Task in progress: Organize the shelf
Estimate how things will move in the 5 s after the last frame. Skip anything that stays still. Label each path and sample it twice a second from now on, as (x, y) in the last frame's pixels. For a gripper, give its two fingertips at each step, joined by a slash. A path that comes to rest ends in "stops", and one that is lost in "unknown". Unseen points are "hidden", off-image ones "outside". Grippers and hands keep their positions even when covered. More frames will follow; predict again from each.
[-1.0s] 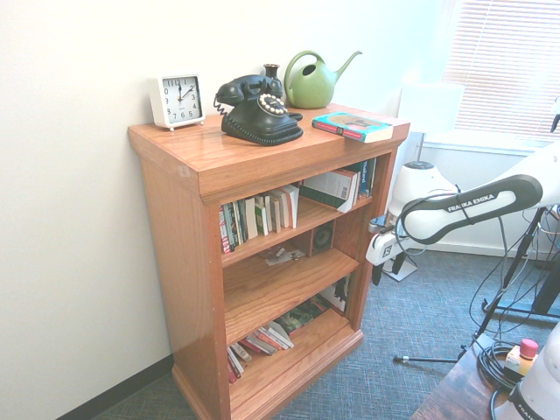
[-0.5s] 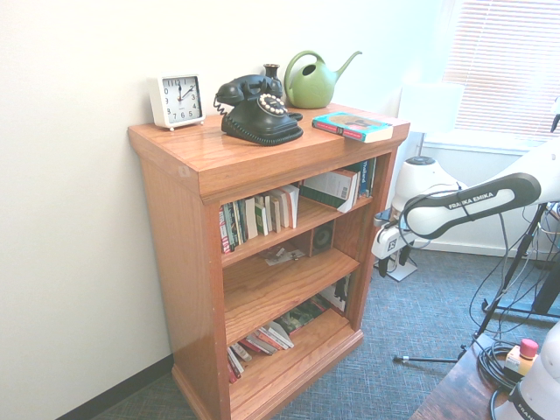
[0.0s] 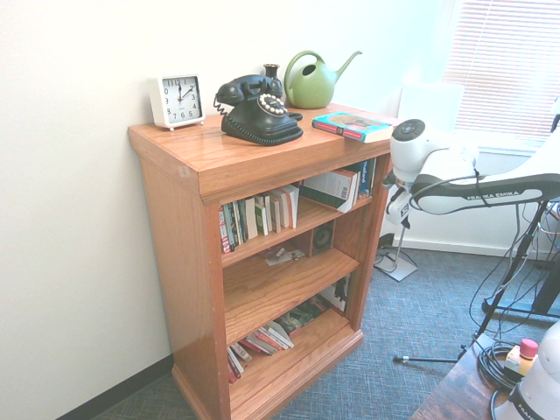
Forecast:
teal and red book: (352, 127) (352, 127) (352, 127) hidden (352, 127) (352, 127) (352, 127) (352, 126) (353, 125) hidden (394, 123)
robot gripper: (408, 228)/(420, 210) (412, 181)/(423, 156) (406, 158)/(416, 128) (397, 151)/(406, 119) (388, 149)/(396, 116) (384, 145)/(393, 115) (382, 143)/(390, 118) (382, 138)/(388, 123) (382, 137)/(388, 125) (393, 125)/(401, 115) (401, 138)/(409, 130)

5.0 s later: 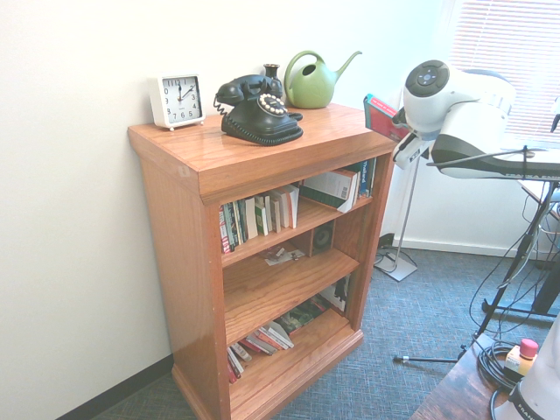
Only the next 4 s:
teal and red book: (394, 123) (389, 169) (361, 199) (344, 210) (331, 209) (318, 209) (310, 207) (305, 205) (301, 203)
robot gripper: (401, 138)/(409, 130) (399, 186)/(407, 178) (370, 215)/(379, 208) (352, 225)/(361, 218) (338, 223)/(347, 216) (325, 221)/(334, 215) (316, 218)/(325, 212) (310, 214)/(319, 209) (305, 211)/(315, 206)

